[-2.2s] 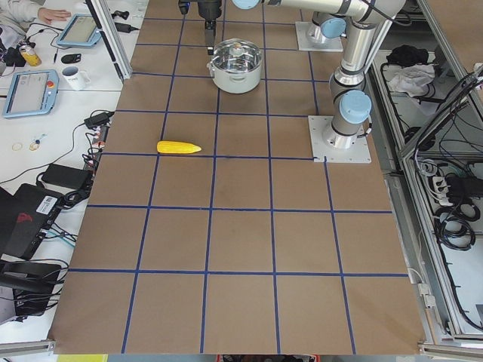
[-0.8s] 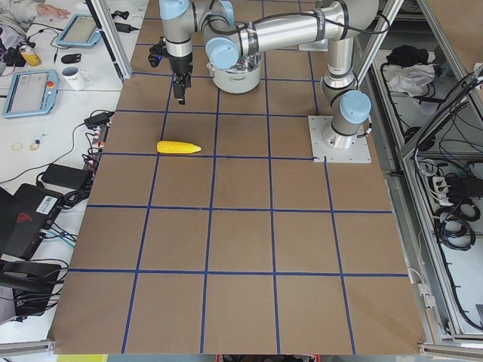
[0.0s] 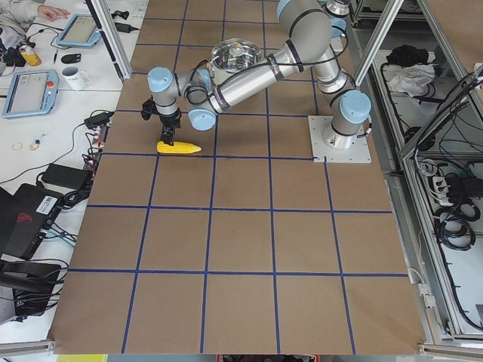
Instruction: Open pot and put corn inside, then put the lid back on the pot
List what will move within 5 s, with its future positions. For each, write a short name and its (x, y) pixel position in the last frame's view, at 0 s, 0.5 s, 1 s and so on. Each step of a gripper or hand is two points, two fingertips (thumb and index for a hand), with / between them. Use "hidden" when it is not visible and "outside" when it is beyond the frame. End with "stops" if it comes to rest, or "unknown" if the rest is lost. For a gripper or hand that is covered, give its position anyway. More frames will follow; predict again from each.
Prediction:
yellow corn cob: (178, 148) (178, 148) (178, 148) (179, 146) (178, 142) (190, 111) (203, 78) (207, 68) stops
yellow drink bottle: (29, 54) (29, 54) (29, 54) (30, 54) (31, 54) (31, 31) (35, 13) (39, 10) (44, 11) stops
human hand: (60, 18)/(69, 14) (40, 27)/(51, 25) (20, 37)/(35, 36) (19, 52)/(36, 52) (21, 51)/(38, 55) (23, 27)/(39, 31) (27, 12)/(43, 12) (32, 10)/(47, 8) (38, 12)/(51, 9) (42, 13)/(54, 9) (42, 13)/(54, 9)
robot's left gripper: (173, 145)/(179, 129) (172, 151)/(180, 136) (172, 153)/(180, 138) (173, 152)/(177, 142) (173, 147)/(175, 139) (184, 118)/(184, 112) (201, 78)/(201, 73) (203, 71)/(203, 66) stops
robot's right gripper: outside outside outside outside outside outside (231, 2)/outside (223, 26)/(226, 16) (225, 41)/(228, 30) (228, 50)/(232, 38) (232, 54)/(235, 42)

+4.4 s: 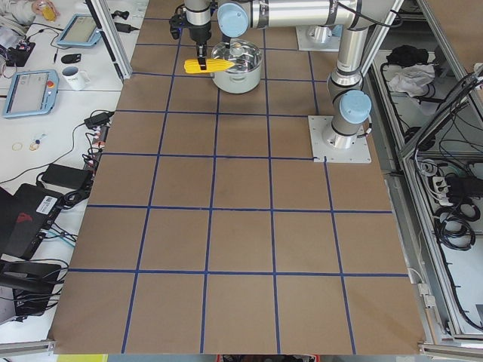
yellow corn cob: (209, 66) (209, 66) (210, 66) (210, 66) (211, 64) (212, 63) (217, 59) (228, 53) (239, 47) (238, 52) (236, 61)
glass pot lid: (237, 55) (237, 55) (237, 55) (237, 54) (236, 47) (235, 40) (234, 36) hidden hidden hidden hidden
robot's left gripper: (204, 70)/(204, 65) (204, 70)/(205, 65) (205, 70)/(205, 65) (205, 71)/(205, 65) (205, 71)/(205, 65) (205, 72)/(205, 67) (214, 59)/(214, 54) (227, 51)/(227, 46) (233, 51)/(234, 46) (234, 56)/(235, 51) (236, 58)/(238, 47)
robot's right gripper: (227, 48)/(231, 37) (231, 53)/(234, 41) (234, 55)/(236, 44) (237, 56)/(239, 48) (236, 54)/(238, 48) (233, 44)/(235, 38) (234, 19)/(235, 13) outside stops

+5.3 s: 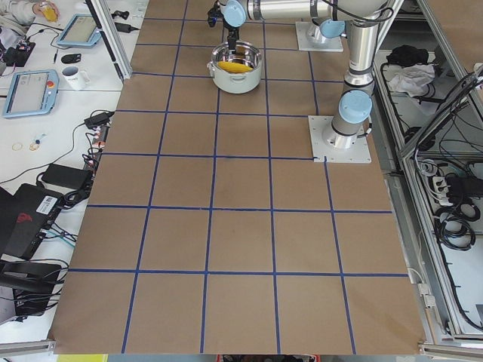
glass pot lid: hidden hidden hidden (235, 34) (235, 48) (235, 54) stops
robot's left gripper: (234, 54)/(236, 41) (215, 59)/(217, 45) (208, 69)/(207, 54) (206, 78)/(205, 63) stops
robot's right gripper: outside outside (238, 2)/outside (232, 41)/(233, 35) (234, 52)/(235, 46) (234, 52)/(235, 46) (235, 53)/(237, 46) (235, 53)/(237, 47) (236, 53)/(237, 47) (235, 54)/(237, 42) (232, 45)/(234, 33)

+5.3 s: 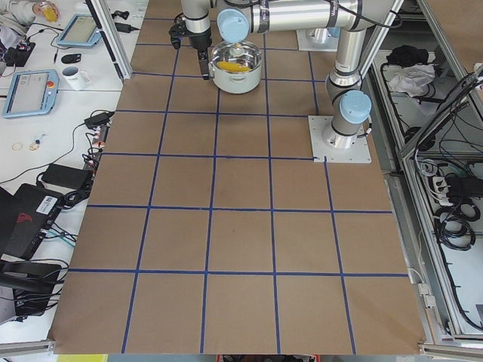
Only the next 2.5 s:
robot's left gripper: (207, 79)/(205, 64) (207, 76)/(206, 60) (208, 73)/(206, 57) (212, 64)/(210, 48) stops
robot's right gripper: (232, 19)/(235, 8) outside stops

